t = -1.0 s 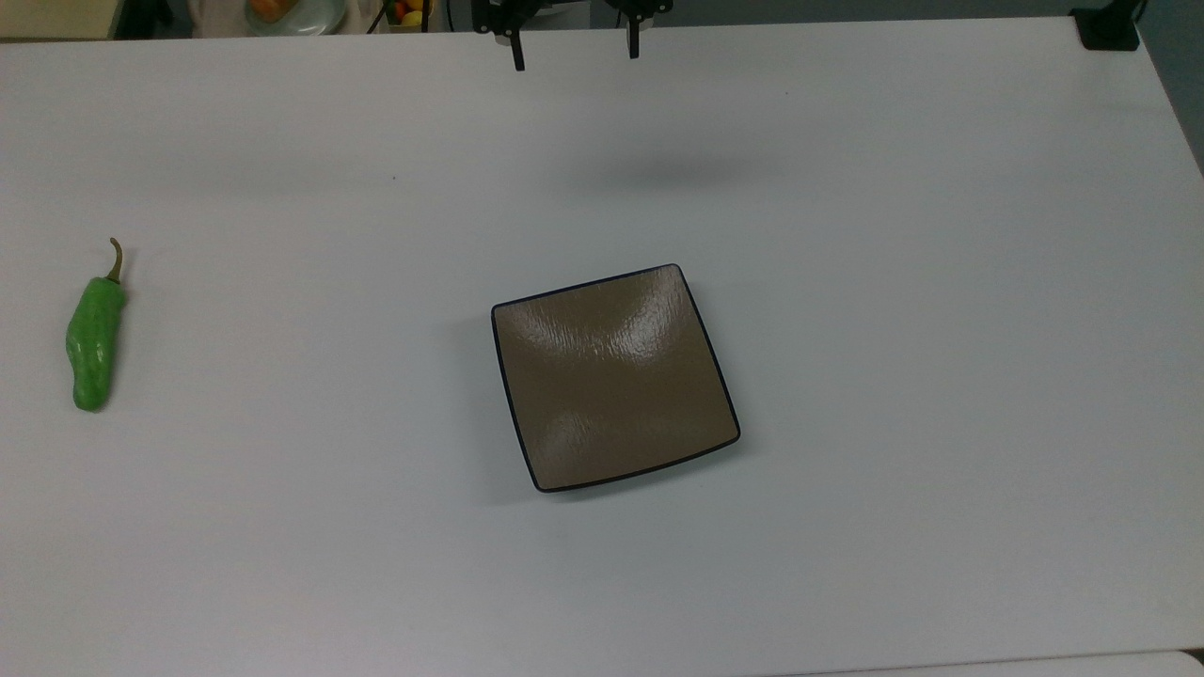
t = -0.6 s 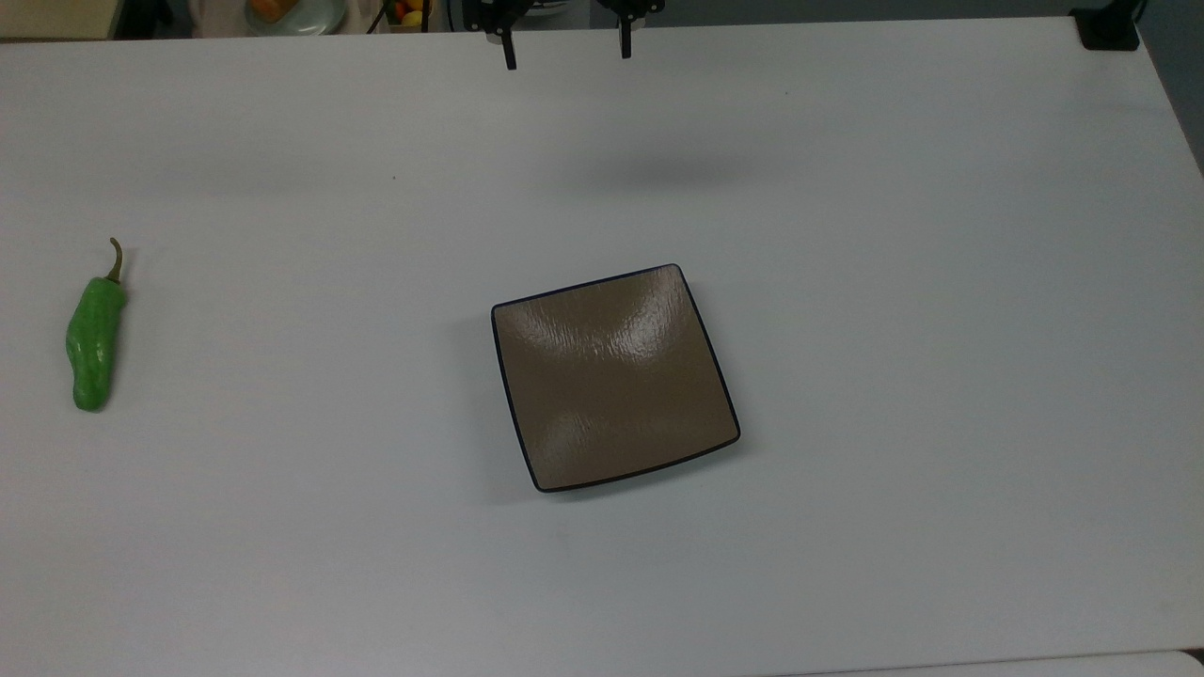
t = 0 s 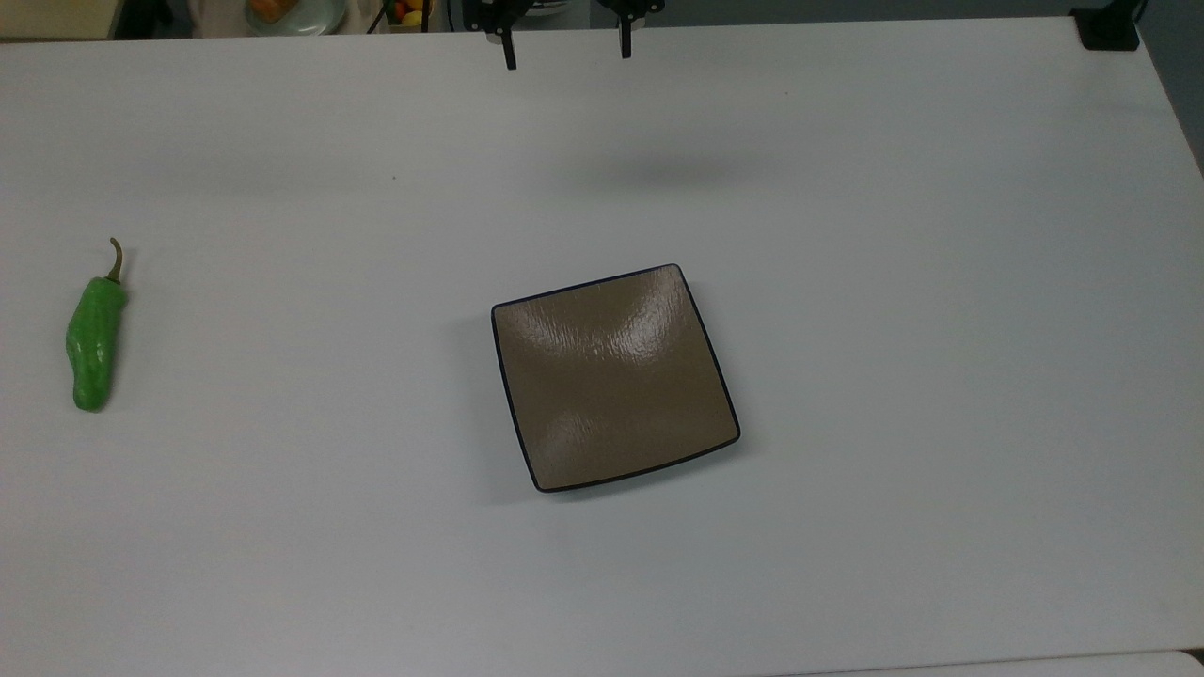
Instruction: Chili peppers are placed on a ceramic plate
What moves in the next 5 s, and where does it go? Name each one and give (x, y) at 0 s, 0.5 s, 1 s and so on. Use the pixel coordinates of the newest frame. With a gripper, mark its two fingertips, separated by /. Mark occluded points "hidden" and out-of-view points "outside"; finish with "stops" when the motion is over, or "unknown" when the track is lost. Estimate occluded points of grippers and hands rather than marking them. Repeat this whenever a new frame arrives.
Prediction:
green chili pepper: (96, 337) (96, 337) (96, 337) (96, 337) (96, 337) (96, 337) (96, 337) (97, 337) (97, 337) (133, 322) (255, 292)
black robot gripper: (512, 68)/(626, 56) (491, 64)/(606, 55) (392, 62)/(509, 60) (264, 124)/(378, 129) (145, 201)/(251, 216) (71, 264)/(165, 291) (53, 307)/(137, 337) (67, 328)/(144, 357) (73, 332)/(126, 353) (113, 318)/(154, 337) (235, 293)/(276, 309)

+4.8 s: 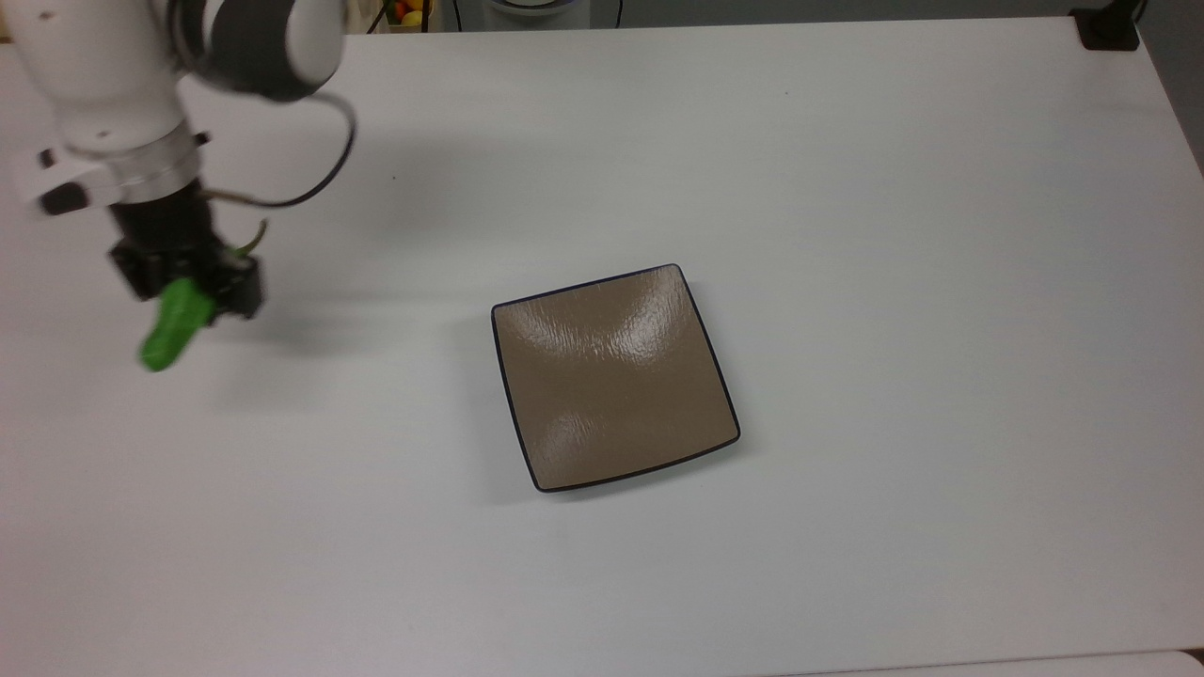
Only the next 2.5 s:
green chili pepper: (192, 301) (392, 273) (527, 300) (591, 359) (614, 393) (617, 397)
black robot gripper: (173, 299)/(213, 318) (369, 279)/(412, 290) (505, 306)/(549, 314) (568, 363)/(614, 372) (590, 387)/(658, 395) (583, 324)/(677, 325)

